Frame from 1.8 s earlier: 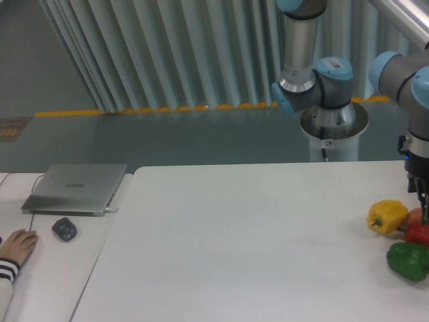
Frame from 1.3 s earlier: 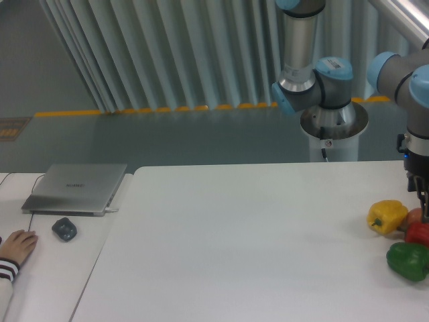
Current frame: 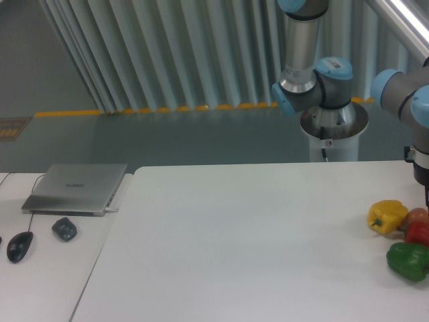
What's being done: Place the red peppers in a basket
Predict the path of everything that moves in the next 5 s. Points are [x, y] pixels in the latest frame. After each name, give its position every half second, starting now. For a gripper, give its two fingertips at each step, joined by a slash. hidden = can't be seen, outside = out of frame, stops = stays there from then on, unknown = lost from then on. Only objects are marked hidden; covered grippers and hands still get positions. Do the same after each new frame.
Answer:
gripper: outside outside [427, 222]/[427, 221] [409, 236]/[409, 236] [393, 249]/[392, 248] [383, 248]/[382, 247] [412, 235]/[412, 234] [428, 243]/[424, 218] outside outside outside

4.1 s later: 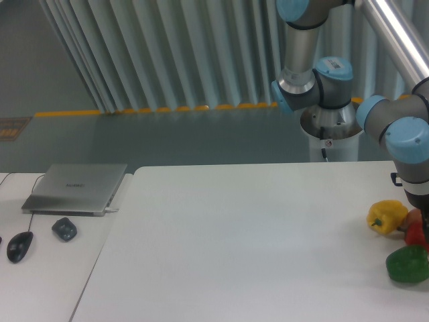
red bell pepper: [421, 235] [421, 235] [421, 235] [421, 235] [421, 235] [421, 235] [418, 241] [426, 244] stops
green bell pepper: [408, 264] [407, 265] [407, 265] [407, 265] [406, 265] [405, 267] [391, 279] stops
gripper: outside outside outside outside outside outside/[428, 215] [412, 261]/[408, 230] [426, 250]/[423, 219] [428, 251]/[425, 219] [427, 252]/[424, 221] [428, 256]/[425, 230]

